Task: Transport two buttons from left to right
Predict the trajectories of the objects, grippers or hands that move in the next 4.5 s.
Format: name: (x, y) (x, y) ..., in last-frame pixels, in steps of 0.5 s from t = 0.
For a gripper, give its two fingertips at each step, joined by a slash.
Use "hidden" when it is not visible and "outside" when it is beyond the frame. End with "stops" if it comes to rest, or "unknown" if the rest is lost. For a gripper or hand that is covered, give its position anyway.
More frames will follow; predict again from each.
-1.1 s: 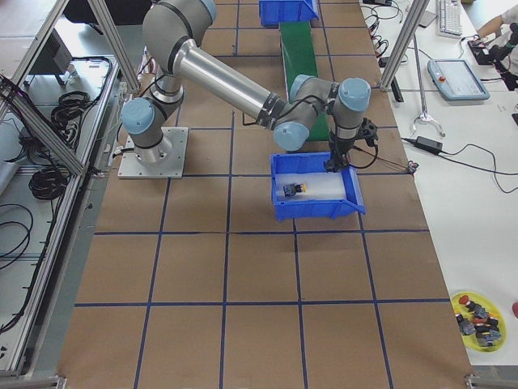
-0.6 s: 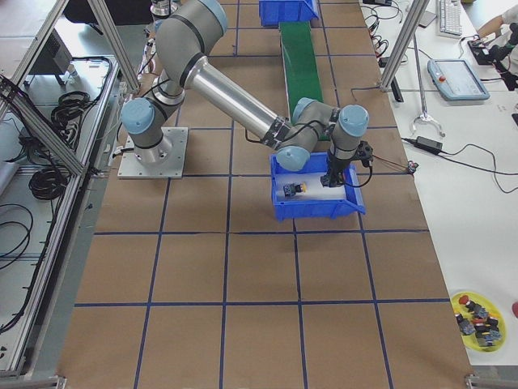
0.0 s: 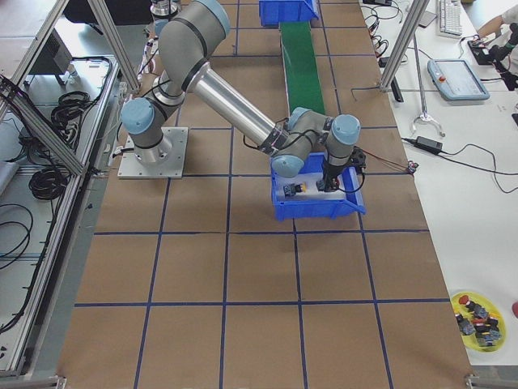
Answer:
robot's right gripper: (326, 182)/(327, 192) (324, 183)/(325, 193) (325, 175)/(328, 196) (332, 153)/(337, 174) (333, 102)/(341, 121) (301, 66)/(303, 83) (280, 54)/(279, 71) stops

